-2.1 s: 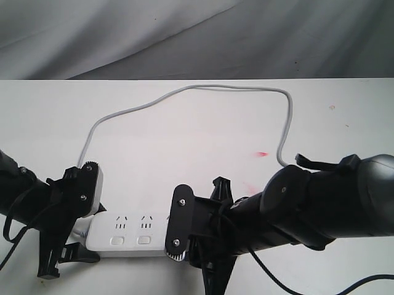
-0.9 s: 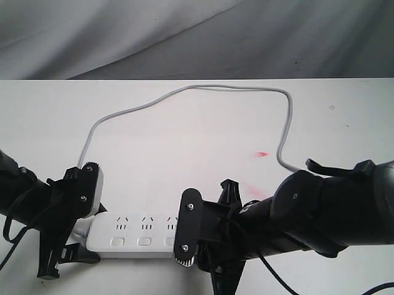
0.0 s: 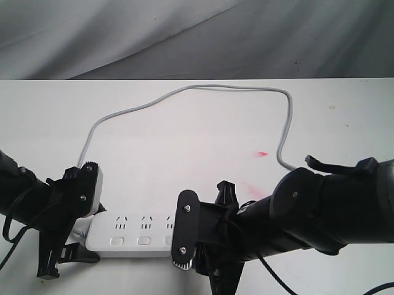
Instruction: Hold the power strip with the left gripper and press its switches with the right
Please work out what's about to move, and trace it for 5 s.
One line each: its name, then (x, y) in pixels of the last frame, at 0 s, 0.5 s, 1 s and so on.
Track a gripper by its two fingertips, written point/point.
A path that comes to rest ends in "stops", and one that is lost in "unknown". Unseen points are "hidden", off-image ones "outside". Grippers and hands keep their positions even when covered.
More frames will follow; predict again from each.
right gripper: (177, 245)/(178, 240) (171, 242)/(172, 238) (171, 241)/(172, 237) (169, 240)/(171, 236) (169, 240)/(171, 236) (172, 234)/(173, 230) (181, 234)/(182, 230) (198, 243)/(199, 238) (199, 243)/(201, 239) stops

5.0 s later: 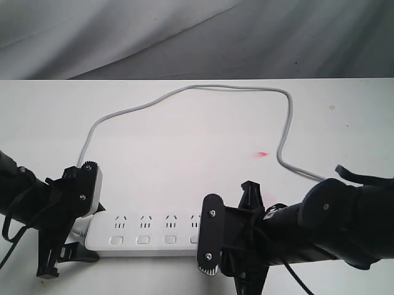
right gripper: (202, 245)/(203, 240) (200, 244)/(202, 239) (199, 243)/(200, 239) (197, 242)/(198, 237) (198, 242)/(199, 237) (201, 241)/(202, 237) (210, 234)/(211, 229) (230, 229)/(237, 214) (259, 231)/(270, 210) (264, 227)/(269, 216) (265, 225)/(268, 217)

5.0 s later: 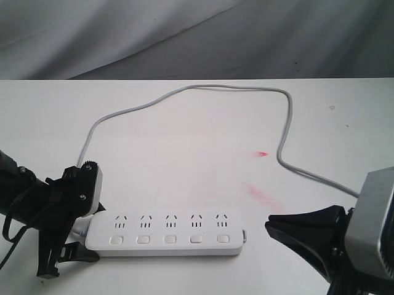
white power strip: (164, 234) (164, 234) (164, 234) (164, 234) (164, 234) (164, 234) (164, 234) (164, 234) (167, 225) (169, 219) (169, 219)
left gripper: (100, 258)/(106, 210) (100, 258)/(106, 210) (100, 258)/(106, 210) (100, 258)/(106, 210) (100, 258)/(106, 210) (100, 258)/(106, 210) (100, 258)/(106, 210) (100, 258)/(106, 210) (105, 253)/(107, 206) (108, 227)/(99, 176) (104, 173)/(75, 111)
right gripper: (265, 225)/(268, 217) (302, 174)/(307, 166) outside outside outside outside outside outside outside outside outside

